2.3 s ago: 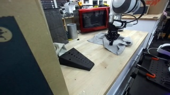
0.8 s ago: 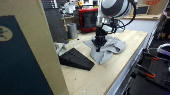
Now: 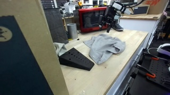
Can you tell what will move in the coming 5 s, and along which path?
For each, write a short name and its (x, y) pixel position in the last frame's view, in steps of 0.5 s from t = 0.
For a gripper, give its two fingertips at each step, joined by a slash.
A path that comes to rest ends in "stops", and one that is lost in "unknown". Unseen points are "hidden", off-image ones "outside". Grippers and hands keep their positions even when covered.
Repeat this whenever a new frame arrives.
grey cloth: (105, 47) (105, 47) (105, 47) (105, 47) (105, 47) (106, 46) (111, 42) stops
gripper: (107, 33)/(101, 31) (120, 29)/(113, 27) (121, 34)/(113, 33) (121, 37)/(114, 36) (118, 39)/(116, 39) (116, 35)/(116, 35) (122, 26)/(122, 26) (127, 22)/(123, 22) (122, 22)/(114, 19) (113, 24)/(105, 21) (113, 26)/(105, 23)

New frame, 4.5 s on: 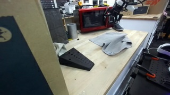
grey cloth: (112, 42) (112, 42) (112, 42) (112, 42) (112, 42) (111, 42) (109, 43) (107, 43) (106, 44) stops
gripper: (113, 24)/(105, 21) (113, 26)/(105, 23) (105, 33)/(100, 31) (97, 37)/(96, 37) (95, 39)/(95, 39) (93, 39)/(93, 39) (87, 41)/(87, 41) (82, 42)/(82, 42) (80, 42)/(80, 42) (80, 39)/(78, 38) (94, 35)/(88, 32)

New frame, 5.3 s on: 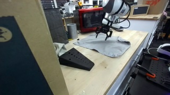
gripper: (105, 40)/(97, 37) (111, 40)/(102, 38) (113, 39)/(104, 37) (119, 39)/(109, 39) (124, 39)/(114, 39) (128, 39)/(118, 40) (128, 39)/(118, 40) (125, 40)/(118, 41) (122, 42)/(120, 42) (121, 41)/(120, 41) (124, 38)/(119, 39)

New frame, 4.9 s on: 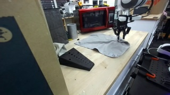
gripper: (123, 39)/(119, 39) (124, 36)/(115, 37) (119, 37)/(111, 38) (119, 38)/(111, 39) (119, 39)/(113, 39) (119, 39)/(114, 40) (118, 40)/(117, 40) (118, 40)/(118, 41) (121, 35)/(121, 35) (129, 35)/(129, 35) (134, 36)/(134, 36)

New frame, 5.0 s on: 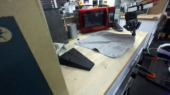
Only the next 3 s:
gripper: (134, 36)/(134, 36) (135, 34)/(135, 34) (137, 28)/(133, 30) (127, 27)/(118, 28) (112, 28)/(103, 26) (113, 24)/(105, 23) (121, 15)/(116, 16)

